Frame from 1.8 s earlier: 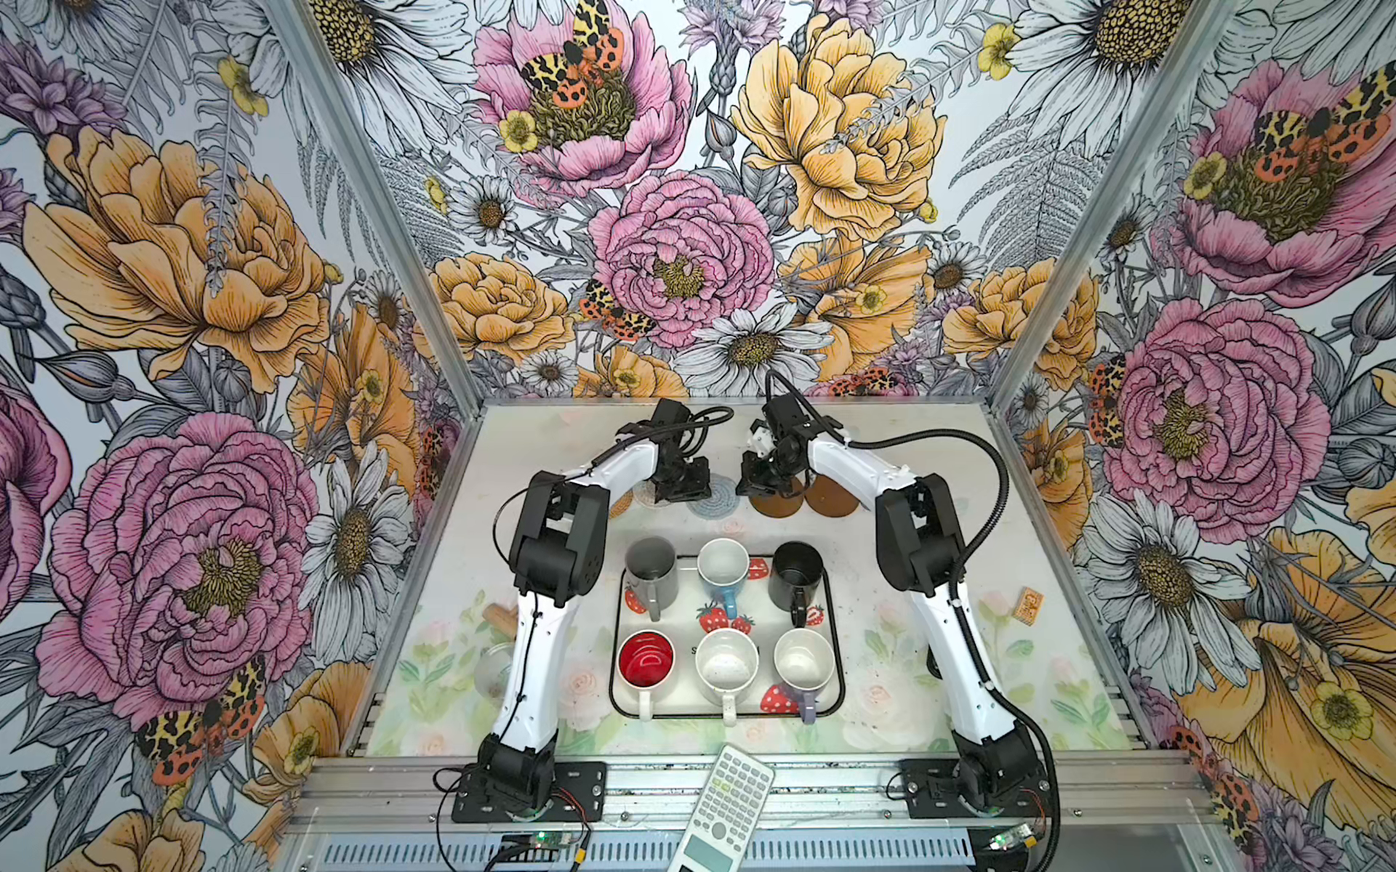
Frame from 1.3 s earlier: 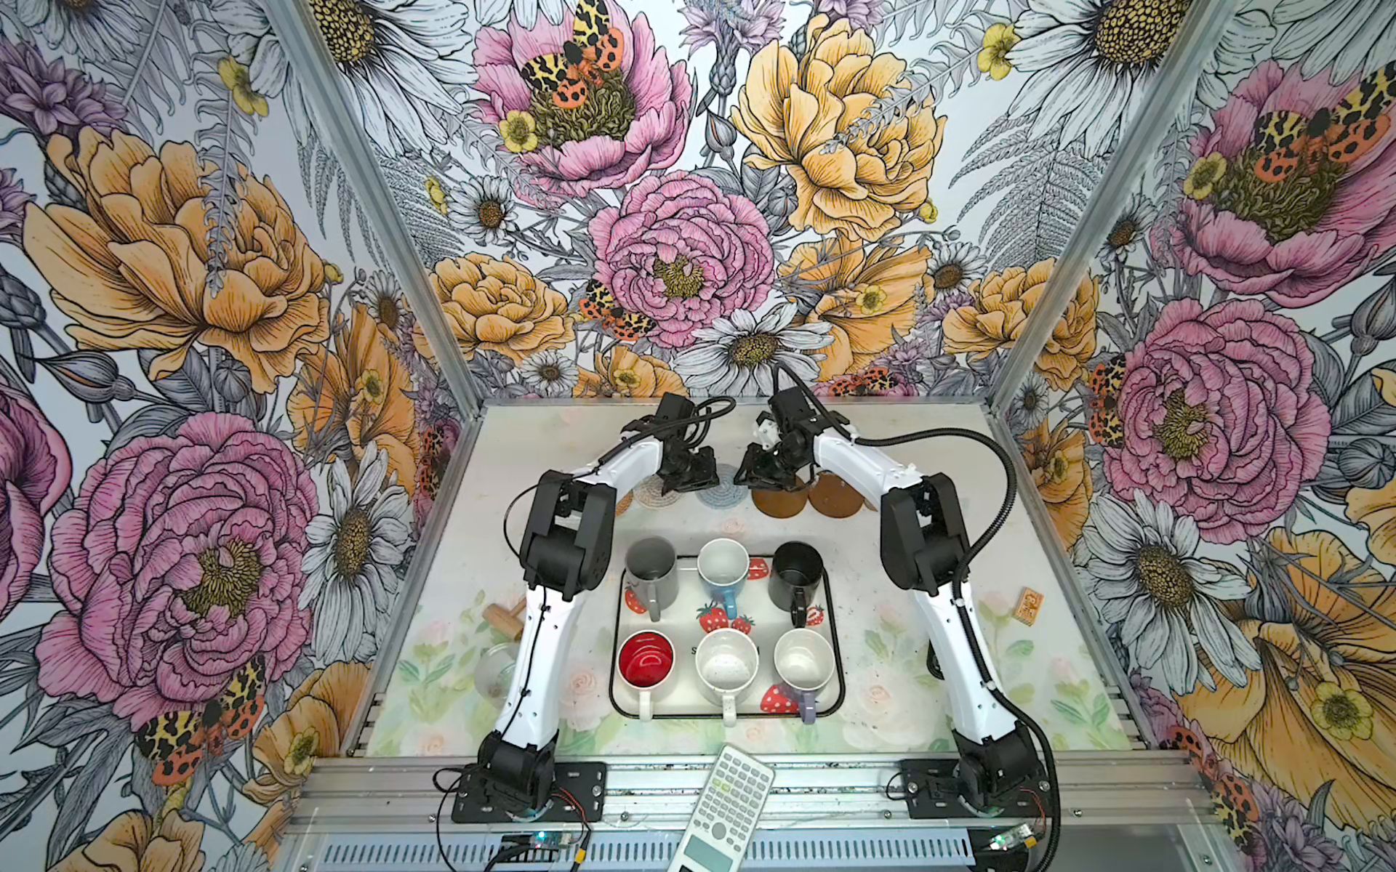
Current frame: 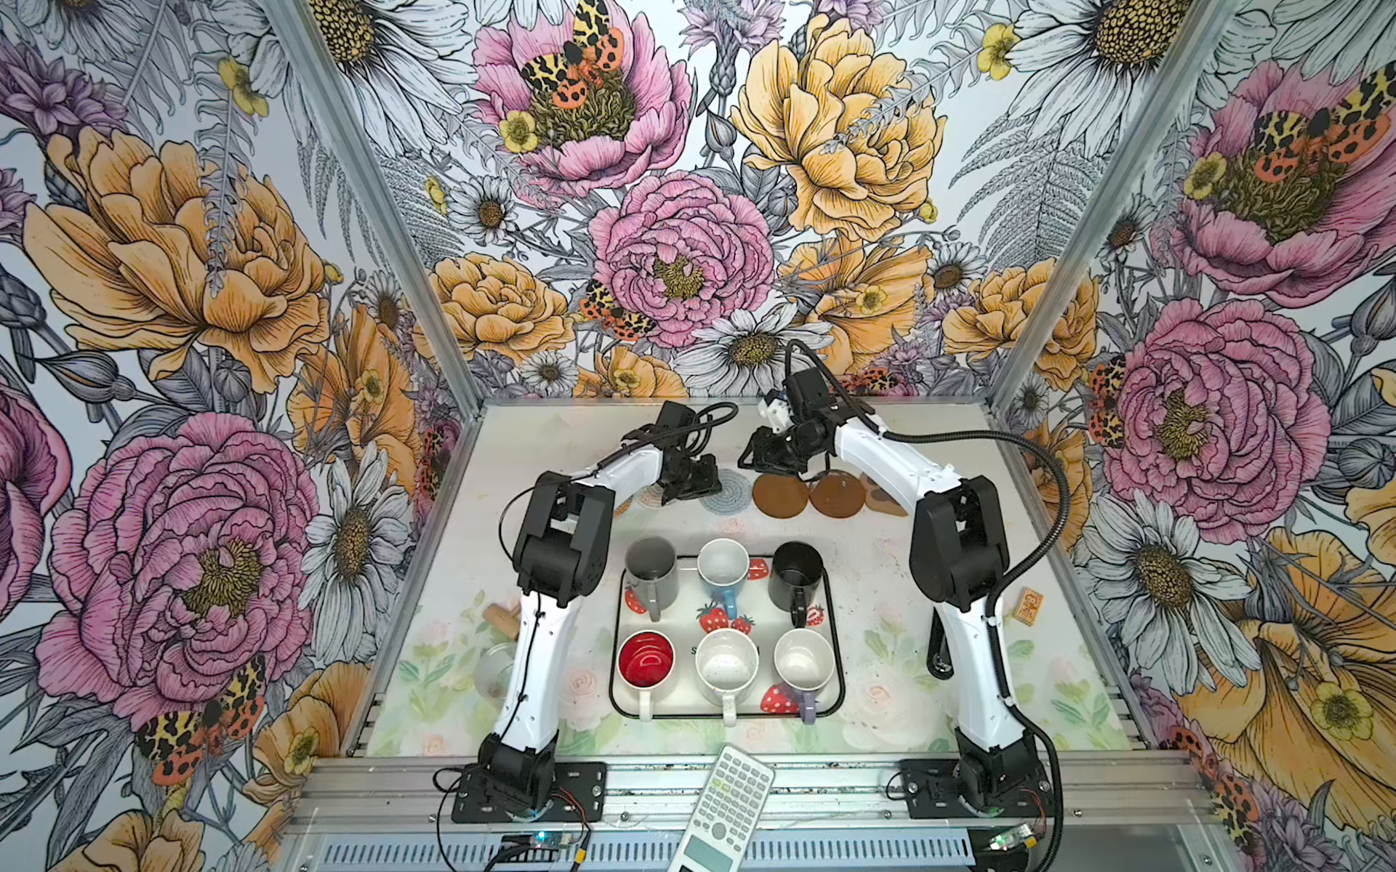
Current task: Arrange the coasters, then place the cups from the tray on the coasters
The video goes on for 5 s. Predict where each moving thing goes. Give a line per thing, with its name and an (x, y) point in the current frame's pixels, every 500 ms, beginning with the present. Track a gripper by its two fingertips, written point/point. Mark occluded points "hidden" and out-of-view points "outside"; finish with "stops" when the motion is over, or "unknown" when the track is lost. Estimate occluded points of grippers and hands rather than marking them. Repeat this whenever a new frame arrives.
robot's left gripper: (714, 492)/(722, 490) (712, 477)/(723, 474) (669, 458)/(679, 455) (662, 480)/(672, 478) (676, 484)/(686, 482) (678, 484)/(689, 481) (657, 462)/(670, 459) (587, 492)/(606, 486) (587, 499)/(607, 494) (591, 494)/(610, 488) (596, 492)/(616, 486)

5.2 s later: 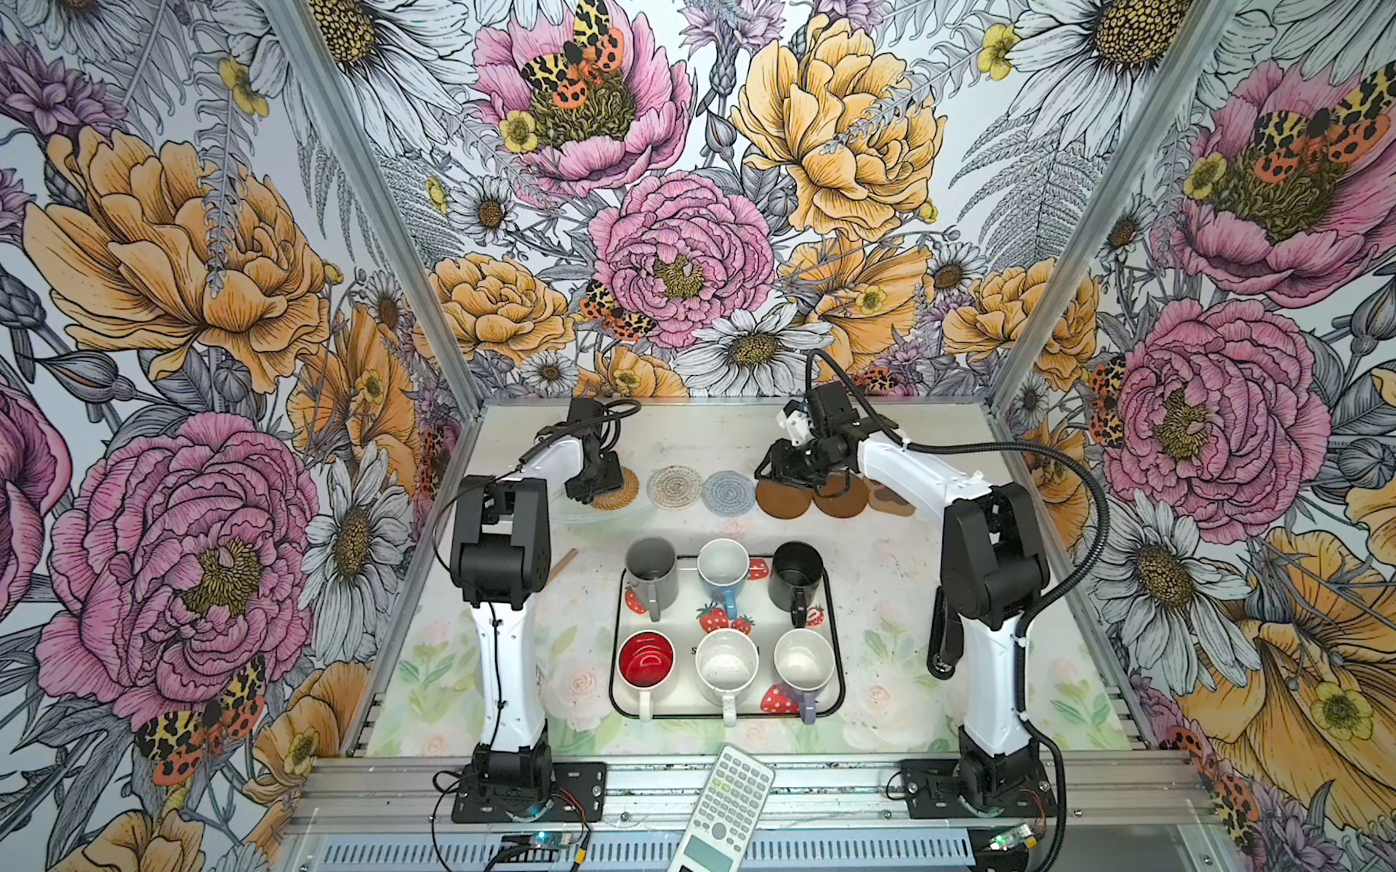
black mug: (796, 578) (796, 578) (796, 578) (796, 578) (796, 578) (796, 578) (796, 578) (796, 578) (794, 576) (803, 545) (845, 497)
robot's left gripper: (596, 491)/(616, 486) (593, 481)/(616, 474) (600, 434)/(626, 428) (634, 430)/(677, 432) (639, 452)/(685, 453) stops
robot's right gripper: (758, 474)/(774, 478) (760, 459)/(776, 463) (789, 466)/(811, 467) (821, 511)/(847, 511) (810, 562)/(842, 559) (795, 590)/(826, 584) (795, 601)/(824, 595) (793, 605)/(812, 601) (800, 604)/(808, 602) (811, 575)/(819, 574) (846, 518)/(854, 517)

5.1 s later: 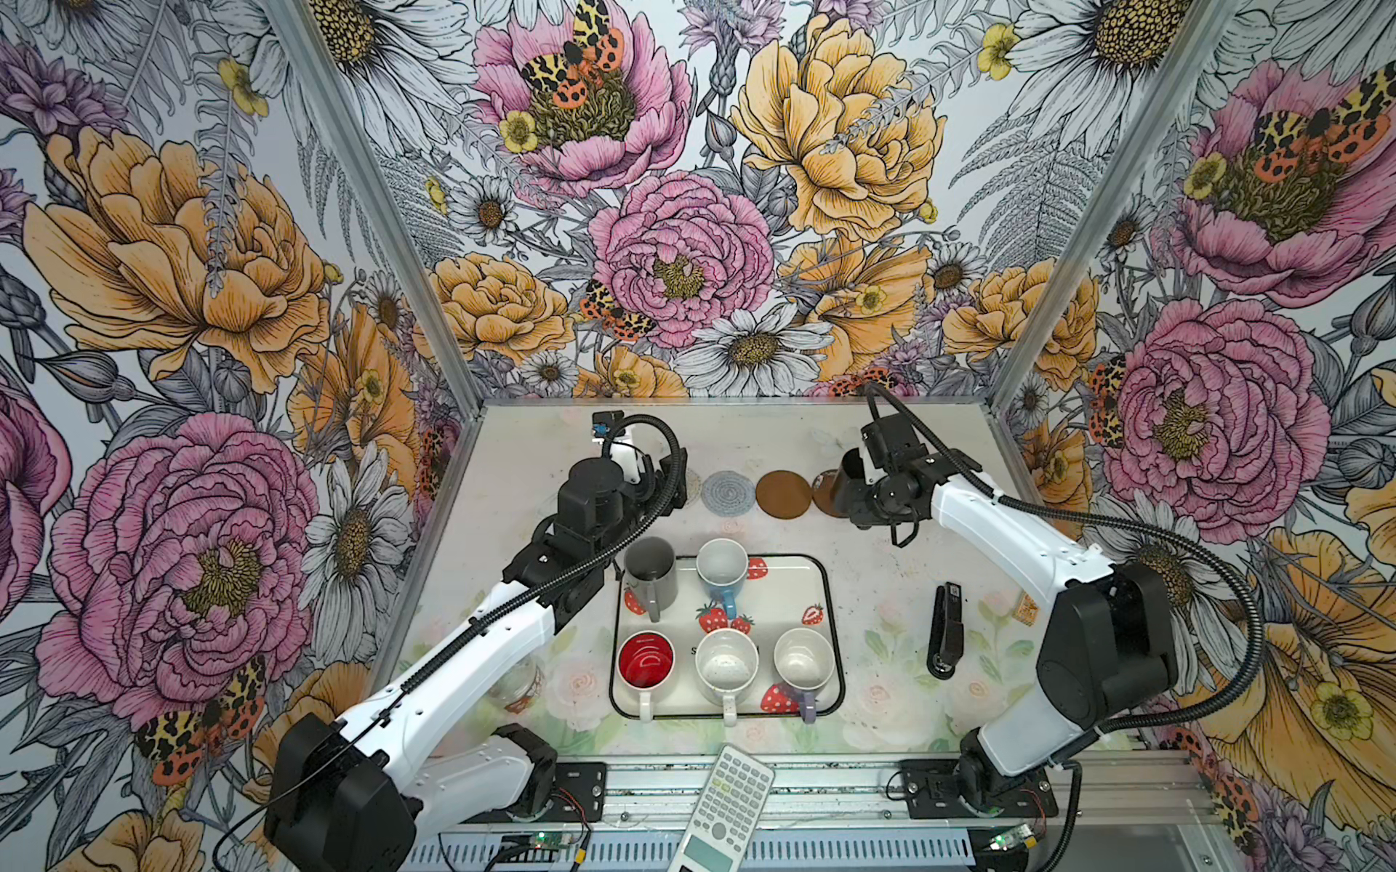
black mug: (857, 484) (894, 465) (905, 467) (903, 471) (901, 475) (901, 475) (901, 475) (901, 475) (901, 475) hidden hidden
robot's left gripper: (637, 453)/(684, 453) (631, 455)/(677, 454) (630, 456)/(676, 454) (631, 457)/(676, 455) (630, 457)/(676, 455) (630, 457)/(676, 455) (629, 456)/(674, 453) (621, 459)/(668, 455) (612, 467)/(656, 461) (628, 505)/(673, 510) (622, 565)/(666, 570)
robot's right gripper: (860, 510)/(868, 509) (897, 485)/(905, 485) (903, 486)/(911, 486) (900, 491)/(908, 491) (899, 492)/(907, 492) (897, 494)/(905, 494) (888, 492)/(916, 493) (895, 458)/(930, 459) (852, 438)/(882, 444) (827, 449)/(853, 456) (831, 454)/(857, 462)

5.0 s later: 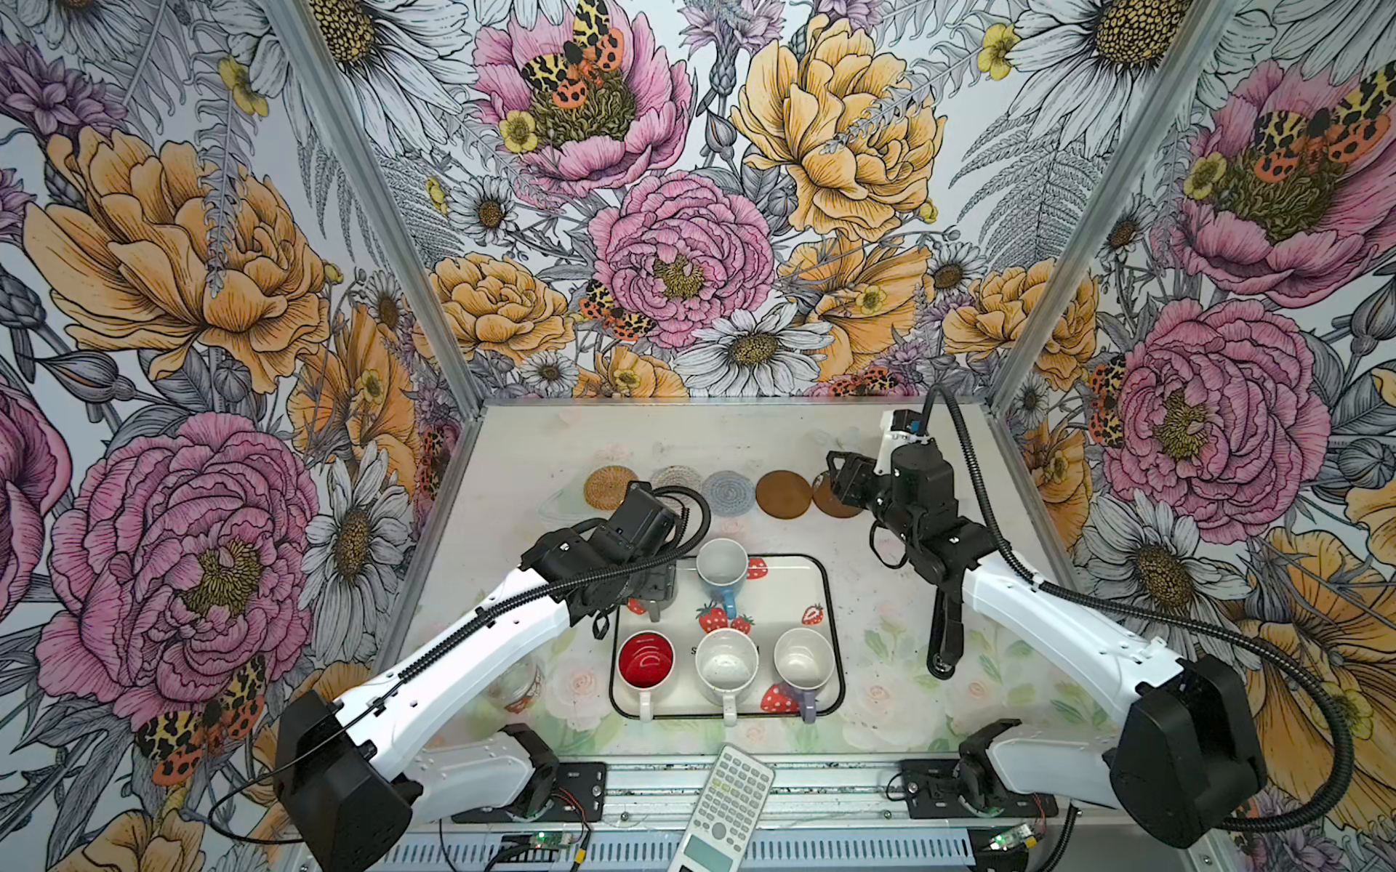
gray mug: (650, 573) (650, 573) (650, 573) (650, 573) (648, 571) (644, 565) (630, 525) (617, 487) (613, 474) stops
robot's left gripper: (622, 565)/(666, 570) (622, 588)/(664, 590) (637, 593)/(669, 595) (637, 596)/(659, 596) (646, 598)/(653, 598) (641, 592)/(648, 591) (623, 545)/(630, 544) (603, 500)/(610, 499) stops

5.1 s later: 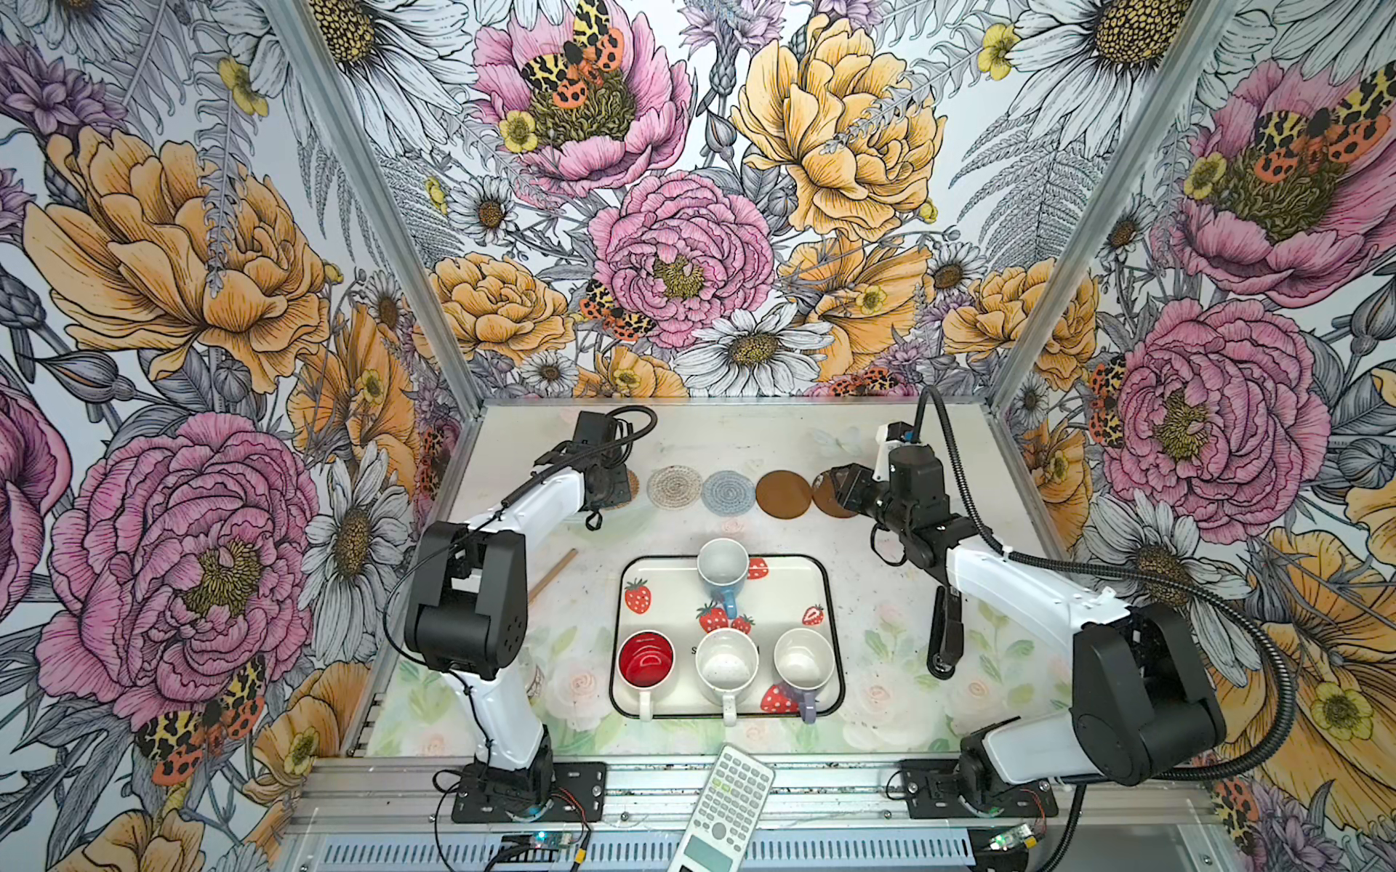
robot's left gripper: (603, 492)/(610, 491) (605, 495)/(611, 494) (607, 489)/(614, 488) (608, 489)/(614, 488) (599, 482)/(623, 477) (594, 456)/(622, 451) (600, 441)/(635, 436) (634, 455)/(671, 451) (640, 473)/(676, 471) stops
robot's right gripper: (832, 472)/(850, 478) (831, 469)/(849, 475) (831, 469)/(849, 475) (831, 468)/(849, 475) (831, 469)/(848, 475) (829, 468)/(848, 475) (830, 469)/(849, 476) (834, 465)/(855, 470) (823, 501)/(845, 501) (832, 565)/(855, 561) (837, 638)/(863, 631)

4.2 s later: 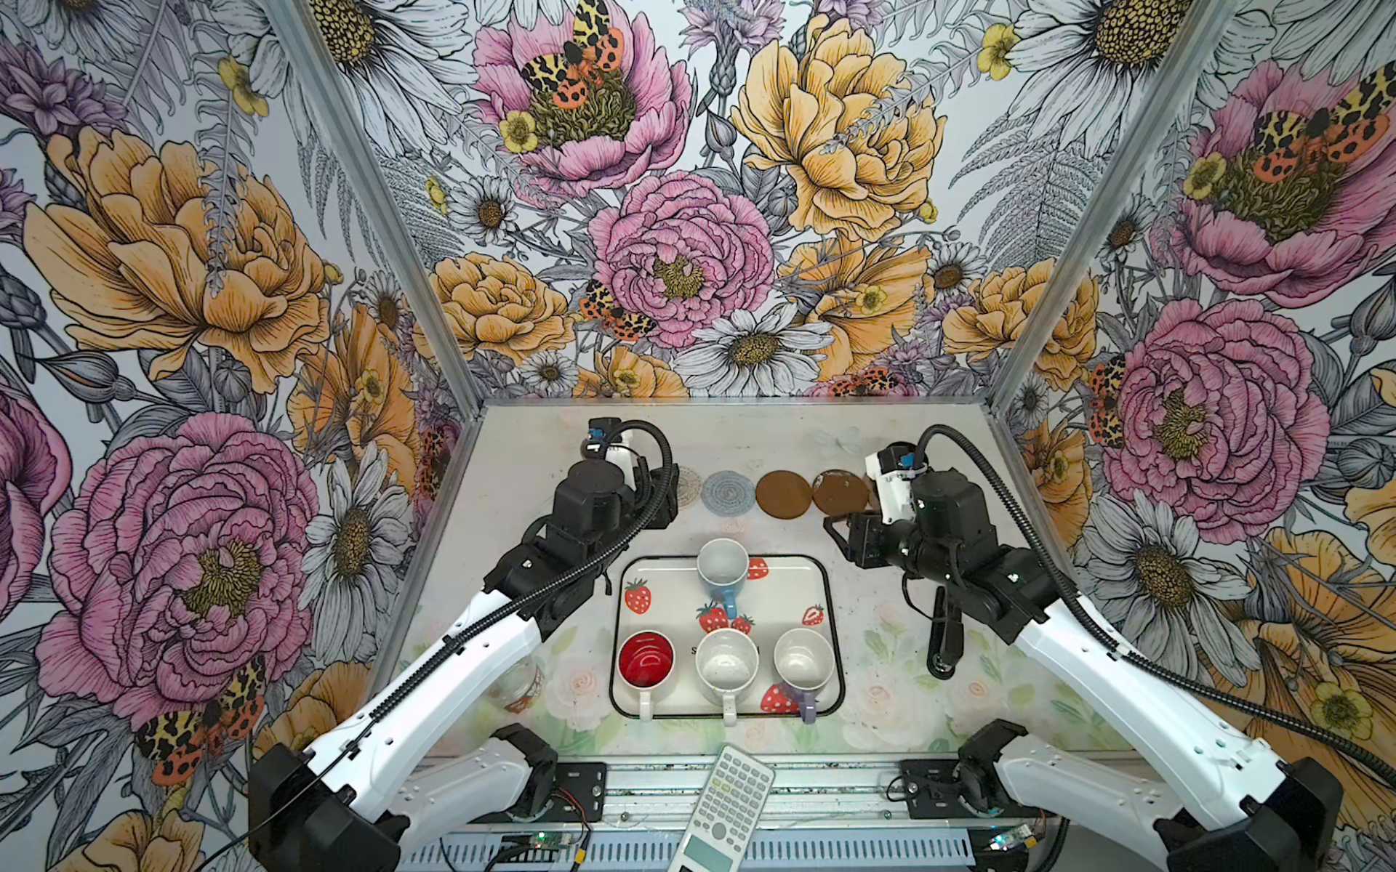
lavender mug with white interior: (803, 665) (803, 665) (803, 665) (803, 665) (803, 665) (803, 665) (803, 665) (803, 665) (800, 662) (806, 644) (820, 616)
robot's right gripper: (825, 522)/(847, 521) (839, 593)/(863, 588) (832, 659)/(858, 650) (813, 703)/(846, 691) (795, 717)/(837, 704) (791, 712)/(838, 702) (793, 703)/(830, 696) (792, 703)/(822, 696) (803, 701)/(812, 699) (800, 699)/(808, 697) (818, 682)/(826, 680)

